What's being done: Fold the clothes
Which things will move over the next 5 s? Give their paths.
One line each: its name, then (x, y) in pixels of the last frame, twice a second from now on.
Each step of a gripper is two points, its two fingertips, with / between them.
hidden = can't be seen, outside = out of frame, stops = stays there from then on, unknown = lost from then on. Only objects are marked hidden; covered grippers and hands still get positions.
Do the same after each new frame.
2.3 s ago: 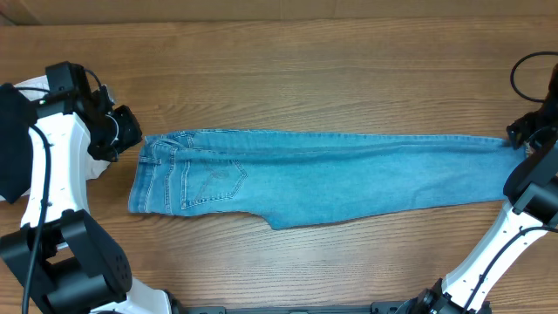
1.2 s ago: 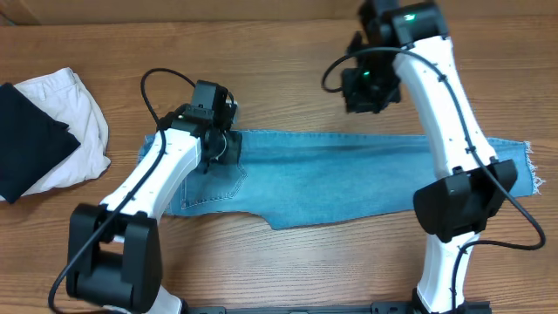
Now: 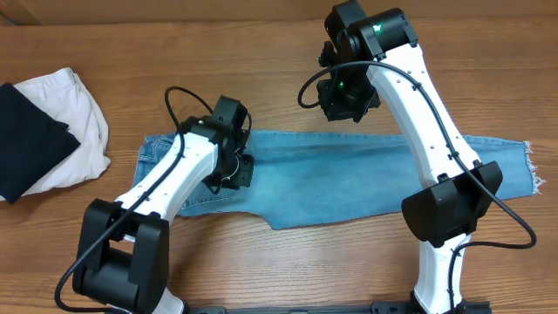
blue denim jeans: (319, 174) (319, 174) (319, 174) (319, 174) (319, 174) (312, 173) (305, 172) (305, 172) (302, 171) (306, 170) (312, 169)
robot's left gripper: (236, 181)/(237, 181) (229, 150)/(231, 150) (217, 139)/(218, 139) (195, 169)/(195, 169) (183, 142)/(184, 142) (174, 148)/(174, 148) (141, 143)/(141, 143) (142, 168)/(143, 167) (124, 135)/(125, 134) (154, 137)/(155, 137) (160, 137)/(160, 136)
robot's right gripper: (330, 119)/(337, 118) (330, 119)/(337, 118) (348, 112)/(358, 111) (427, 112)/(455, 123) (446, 130)/(471, 145) (444, 130)/(470, 145) (450, 131)/(476, 147) (455, 131)/(485, 150) (496, 144)/(528, 173) (493, 160)/(521, 187) (496, 171)/(497, 171)

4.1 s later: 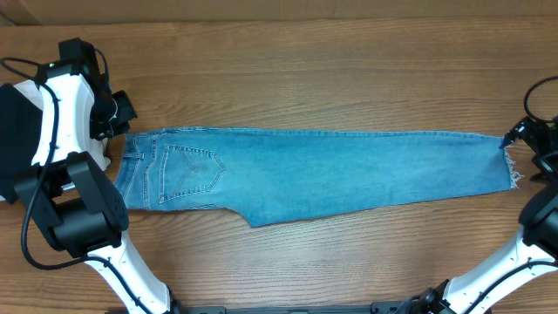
blue denim jeans: (301, 171) (307, 170) (313, 169) (318, 168) (311, 166) (296, 168) (291, 170) (290, 170) (290, 170) (290, 170) (295, 172)
robot's left gripper: (126, 131)/(127, 131) (157, 137)/(158, 137) (160, 137)/(160, 137) (160, 139)/(160, 139) (160, 138)/(161, 138) (160, 137)/(160, 136) (160, 137)/(160, 136) (159, 139)/(161, 138) (136, 159)/(159, 150) (162, 186)/(185, 175) (177, 185)/(178, 184)
robot's right gripper: (501, 148)/(532, 178) (490, 162)/(518, 188) (496, 171)/(497, 171) (545, 126)/(545, 127) (438, 108)/(438, 108) (358, 131)/(358, 131) (326, 159)/(326, 159) (304, 160)/(319, 158) (343, 153)/(360, 152) stops

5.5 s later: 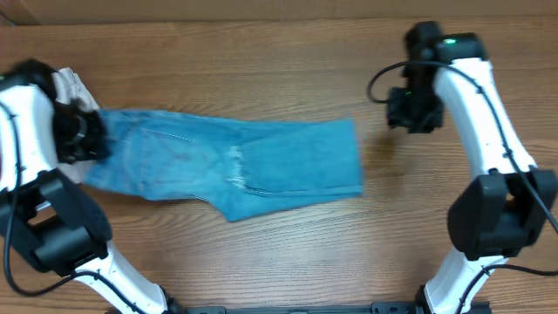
blue denim jeans: (225, 160) (239, 150) (253, 144) (263, 143) (265, 142) (268, 141) (268, 143) (267, 144) (269, 145) (280, 150) (292, 152)
robot's left gripper: (108, 156)/(109, 155) (134, 107)/(135, 106) (223, 90)/(224, 90) (235, 92)/(237, 92) (258, 94)/(260, 94) (278, 107)/(284, 106) (276, 106)/(296, 104) (230, 116)/(249, 115) (204, 123)/(223, 120) (204, 125)/(223, 122) (233, 141)/(247, 140)
robot's right gripper: (391, 128)/(407, 131) (404, 128)/(421, 132) (393, 126)/(409, 129) (354, 161)/(369, 163) (337, 169)/(352, 169) (337, 169)/(352, 169) (337, 171)/(352, 172) (354, 141)/(375, 142) (306, 169)/(331, 167) (336, 176)/(337, 176) (351, 166)/(356, 166)

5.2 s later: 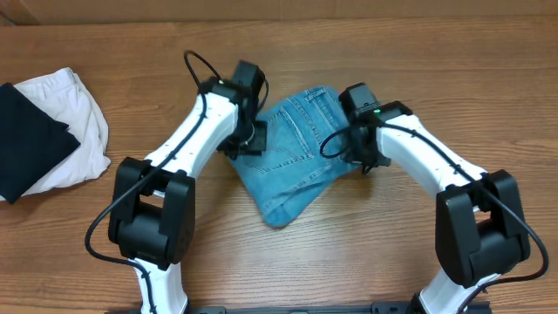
blue denim jeans: (296, 152) (311, 153) (310, 153) (311, 156) (317, 164) (319, 165) (310, 177) (300, 190) (293, 196) (290, 193) (264, 185)
robot's left gripper: (242, 154)/(255, 154) (256, 189)/(263, 189) (243, 105)/(260, 104) (250, 140)/(264, 138) (254, 197)/(255, 197) (239, 132)/(269, 130) (243, 126)/(273, 125) (227, 149)/(259, 147) (242, 157)/(268, 153) (269, 149)/(272, 148) (244, 152)/(245, 152)
robot's right gripper: (361, 157)/(367, 157) (383, 147)/(394, 149) (359, 114)/(370, 116) (345, 148)/(355, 150) (345, 137)/(360, 137) (342, 139)/(361, 134) (299, 163)/(317, 151) (302, 163)/(321, 153) (306, 164)/(325, 154) (308, 163)/(328, 154) (317, 150)/(341, 140)

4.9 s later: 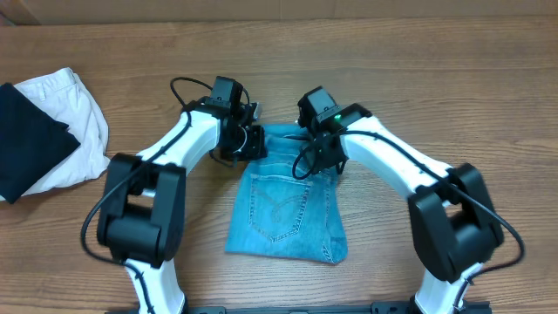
blue denim jeans: (288, 196) (167, 141) (87, 123) (31, 120) (31, 140) (14, 142) stops
robot's left gripper: (258, 153)/(260, 153) (141, 91)/(143, 91) (41, 78)/(44, 77) outside outside outside outside/(12, 35) (147, 56)/(199, 57) (147, 92)/(201, 93) (147, 148)/(200, 146) (159, 178)/(207, 176)
robot's right gripper: (313, 163)/(334, 153) (367, 99)/(399, 92) (377, 105)/(409, 100) (377, 108)/(410, 103) (378, 111)/(410, 107) (377, 111)/(411, 107) (364, 96)/(411, 91) (367, 59)/(414, 59) (413, 91)/(460, 101) (415, 177)/(463, 191) (415, 187)/(463, 201)

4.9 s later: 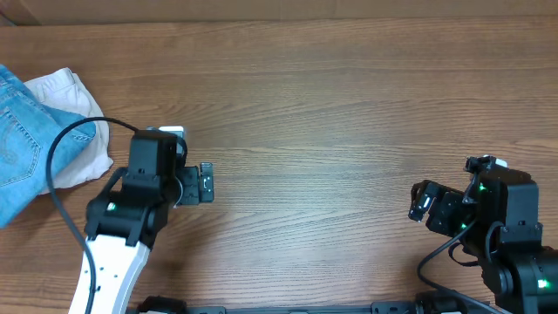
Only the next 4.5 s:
robot's left gripper: (157, 177)/(205, 174) (166, 183)/(211, 182) (169, 189)/(213, 188) (169, 189)/(213, 189) (169, 189)/(213, 189) (157, 161)/(203, 158) (140, 173)/(187, 168) (136, 180)/(185, 177) (146, 184)/(193, 184) (146, 184)/(193, 184)
robot's right gripper: (414, 189)/(461, 203) (426, 170)/(477, 173) (403, 174)/(448, 174) (397, 177)/(441, 176) stops

